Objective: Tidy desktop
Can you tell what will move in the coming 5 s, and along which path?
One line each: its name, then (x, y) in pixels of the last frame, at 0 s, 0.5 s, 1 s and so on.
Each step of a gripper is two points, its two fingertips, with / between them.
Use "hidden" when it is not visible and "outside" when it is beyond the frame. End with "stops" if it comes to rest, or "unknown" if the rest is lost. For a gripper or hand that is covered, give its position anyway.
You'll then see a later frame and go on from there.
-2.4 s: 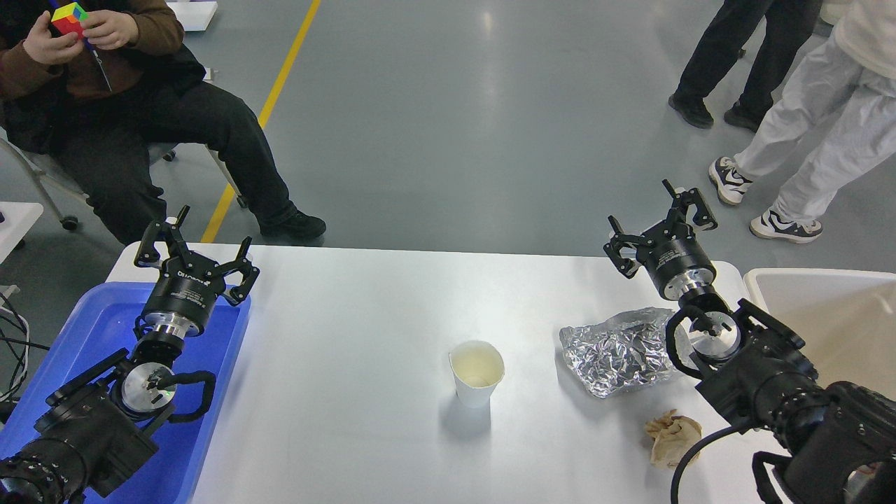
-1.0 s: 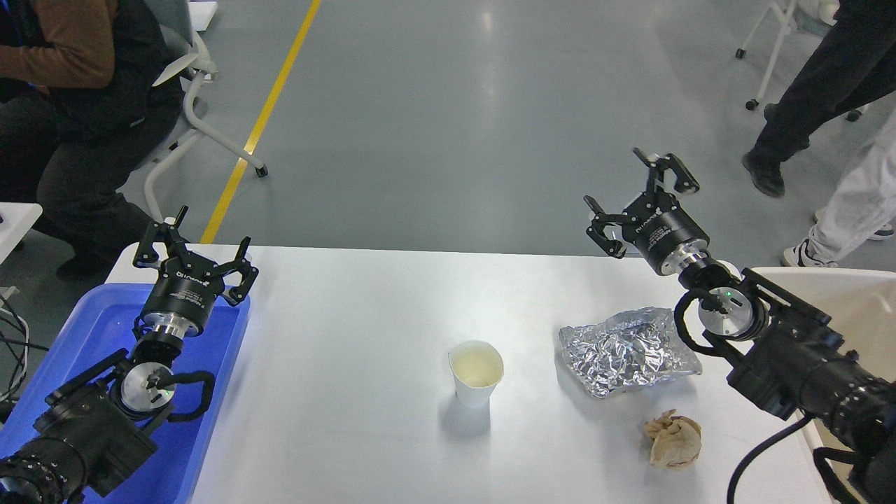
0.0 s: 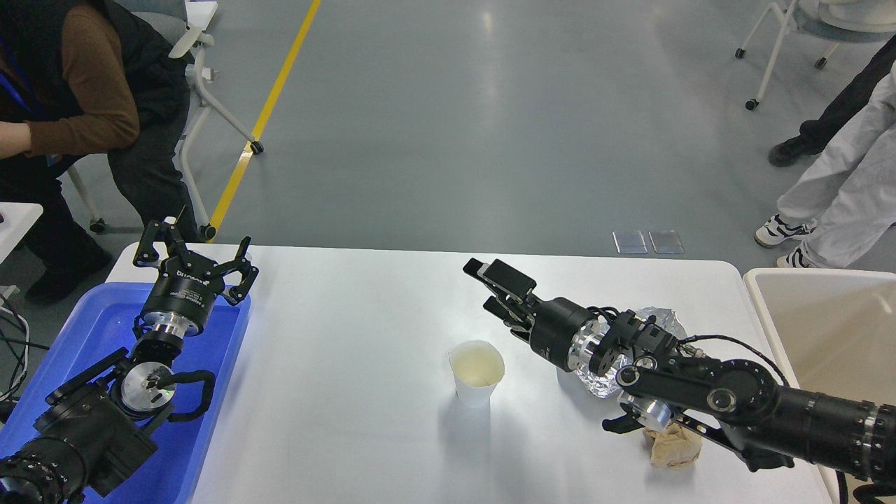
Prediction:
robot's right gripper: (471, 246)/(486, 281) (466, 294)/(494, 310) (471, 308)/(503, 315) (473, 328)/(509, 325) (482, 338)/(519, 328) (469, 308)/(511, 305) (477, 301)/(526, 312) (452, 324)/(505, 336) (460, 332)/(512, 343) (470, 330)/(520, 342) (478, 329)/(527, 341)

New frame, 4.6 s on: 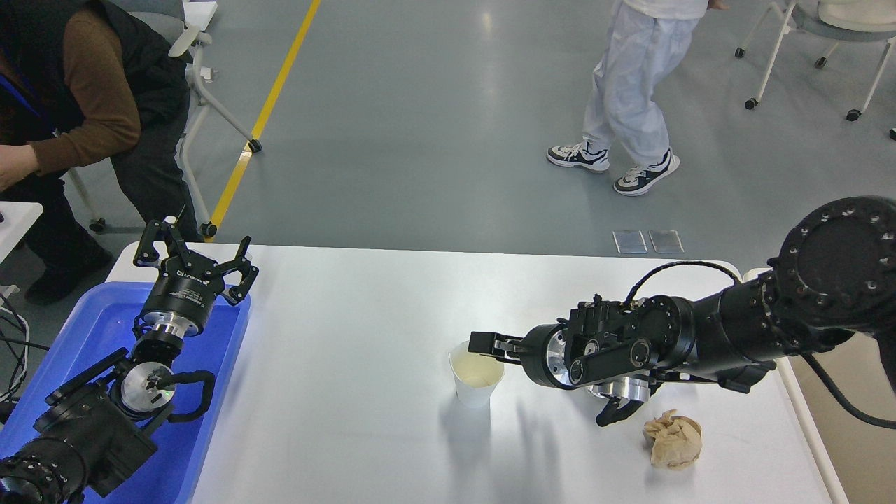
white paper cup: (476, 374) (476, 374) (476, 374) (476, 374) (476, 374) (476, 374) (479, 371) (472, 367) (495, 330) (626, 249) (888, 225)
robot's right gripper: (471, 330)/(521, 342) (479, 327)/(528, 340) (477, 325)/(527, 339) (472, 339)/(522, 352) (478, 345)/(523, 356) (491, 355)/(497, 357) (492, 358)/(492, 358) (483, 355)/(483, 355) (508, 315)/(508, 315) (630, 239)/(630, 239) outside

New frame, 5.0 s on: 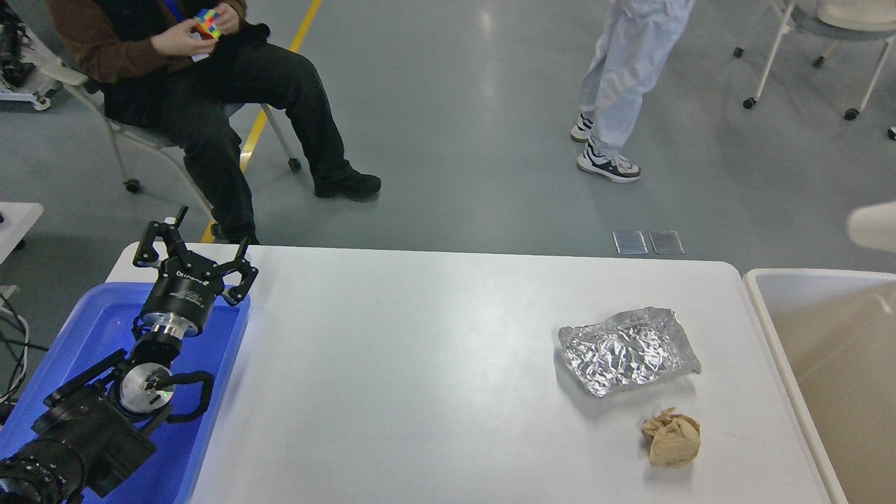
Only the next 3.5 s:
robot's right gripper: outside outside outside outside outside (864, 162)/(798, 196) (681, 123)/(625, 157) (596, 158)/(545, 188)

